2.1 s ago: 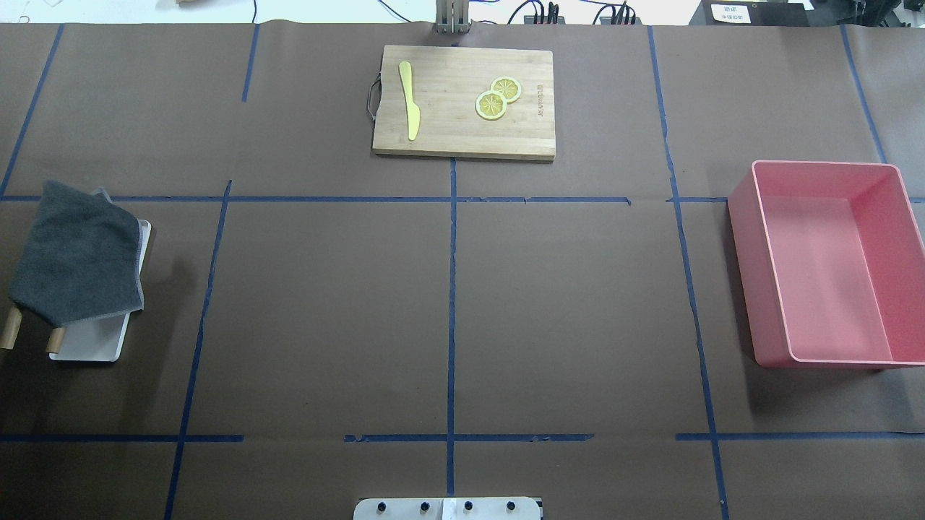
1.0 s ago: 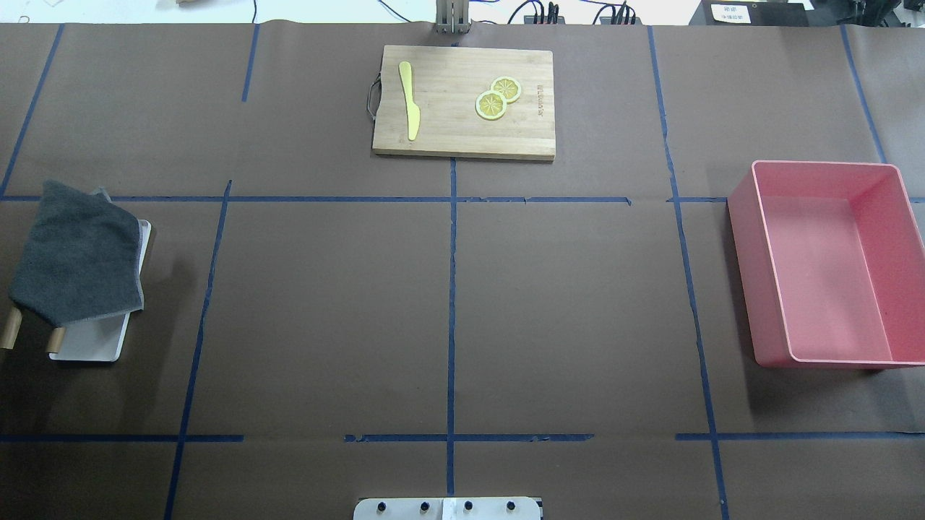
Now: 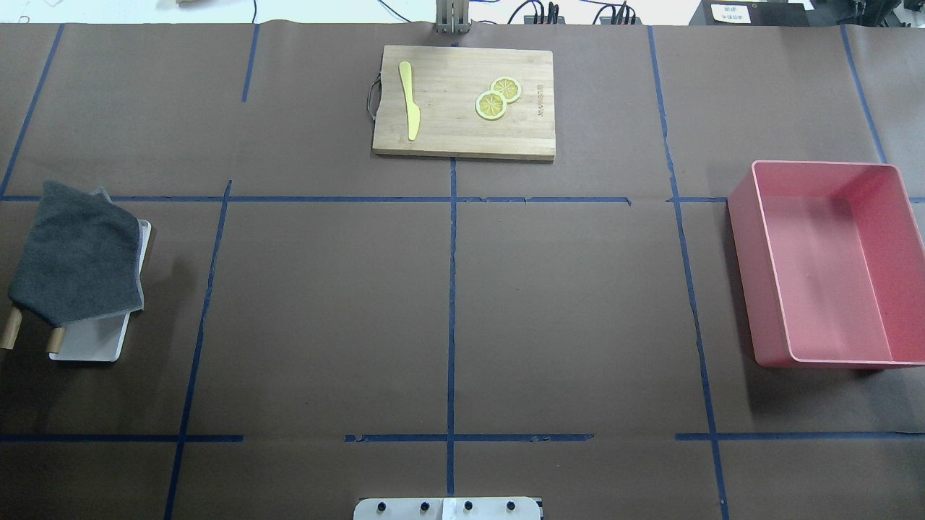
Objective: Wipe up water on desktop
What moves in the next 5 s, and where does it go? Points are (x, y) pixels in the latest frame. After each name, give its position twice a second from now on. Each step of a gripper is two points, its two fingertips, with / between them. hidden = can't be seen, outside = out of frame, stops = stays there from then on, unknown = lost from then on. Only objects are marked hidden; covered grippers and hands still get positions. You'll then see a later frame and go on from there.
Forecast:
dark grey cloth: (78, 256) (78, 256) (78, 256) (77, 255) (74, 253) (69, 251) (111, 234) (172, 212) (233, 190) (301, 175) (361, 177)
robot's left gripper: outside outside/(27, 211) outside/(46, 227) (22, 229)/(40, 230) (31, 228)/(32, 228) (34, 225)/(35, 225) (54, 208)/(55, 208) (100, 164)/(101, 163) (184, 148)/(185, 146) (274, 138)/(275, 137) (330, 131)/(331, 129)
robot's right gripper: outside outside outside outside outside outside outside (827, 213)/(860, 183) (723, 191)/(752, 151) (596, 188)/(625, 141) (509, 207)/(540, 154)

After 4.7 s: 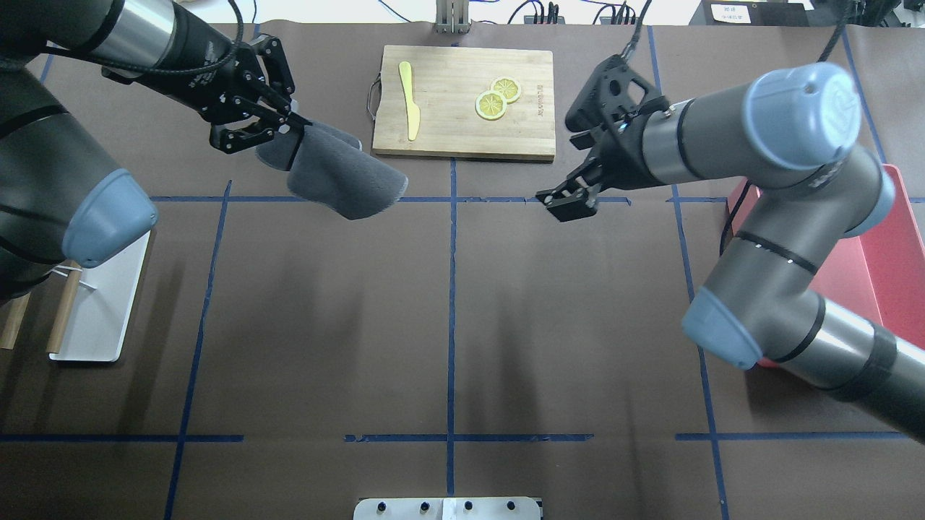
dark grey cloth: (335, 170) (383, 183) (413, 189) (441, 193) (452, 195) (450, 192) (454, 206) (467, 223) (510, 202) (573, 159) (653, 133)
robot's left gripper: (304, 131)/(305, 130) (354, 140)/(354, 138) (409, 155)/(410, 153) (431, 154)/(431, 152) (441, 162)/(441, 160) (441, 163)/(441, 161) (438, 170)/(442, 154) (387, 203)/(418, 141) (305, 220)/(352, 170) (210, 208)/(271, 192) (66, 174)/(127, 190)
robot's right gripper: (543, 198)/(573, 148) (492, 216)/(522, 161) (476, 224)/(506, 168) (471, 231)/(500, 174) (471, 233)/(499, 178) (475, 215)/(480, 206) (477, 211)/(479, 209) (489, 209)/(490, 208) (522, 199)/(524, 198) (593, 159)/(594, 159) (681, 136)/(683, 135)

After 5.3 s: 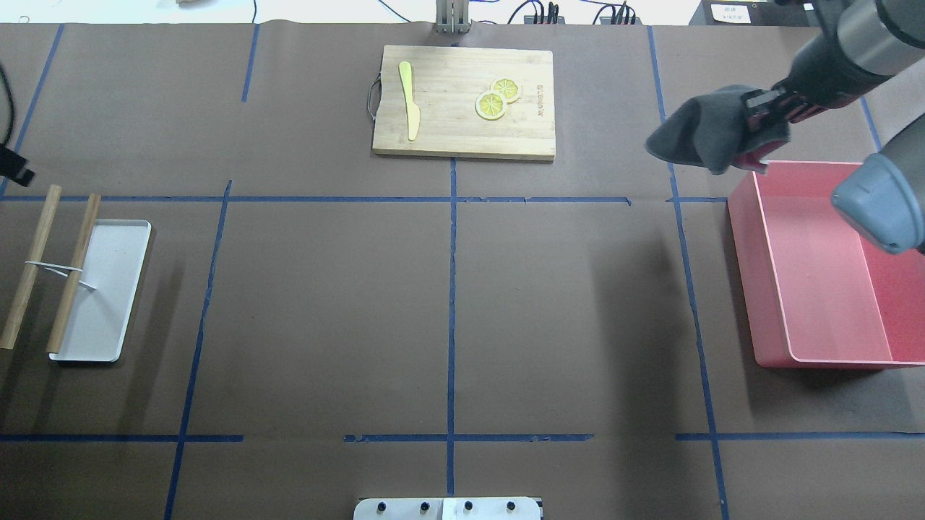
dark grey cloth: (715, 130) (828, 169) (769, 201) (688, 232) (607, 263) (527, 273) (517, 270) (623, 252) (623, 237) (709, 209) (832, 198)
robot's left gripper: outside/(29, 178) outside outside outside outside outside outside stops
robot's right gripper: (741, 138)/(743, 138) (856, 175)/(858, 174) (852, 167)/(855, 167) (708, 201)/(710, 201) (622, 264)/(624, 264) (517, 273)/(519, 273) (527, 274)/(529, 274) (658, 265)/(659, 264) (646, 239)/(648, 238) (713, 199)/(715, 198) (862, 202)/(864, 202)

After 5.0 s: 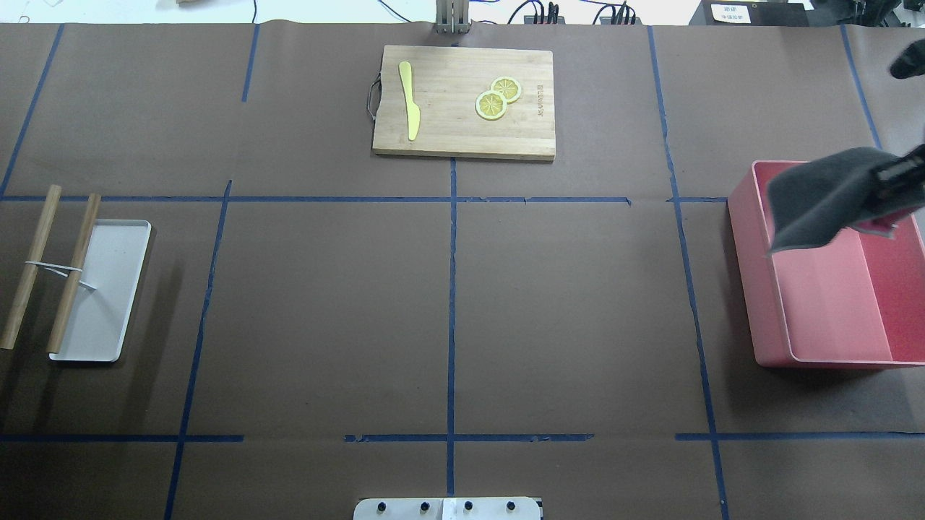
dark grey cloth: (835, 198) (889, 238) (848, 270) (844, 276) (840, 281) stops
robot's right gripper: (866, 203)/(869, 203) outside outside outside outside outside outside outside outside outside outside

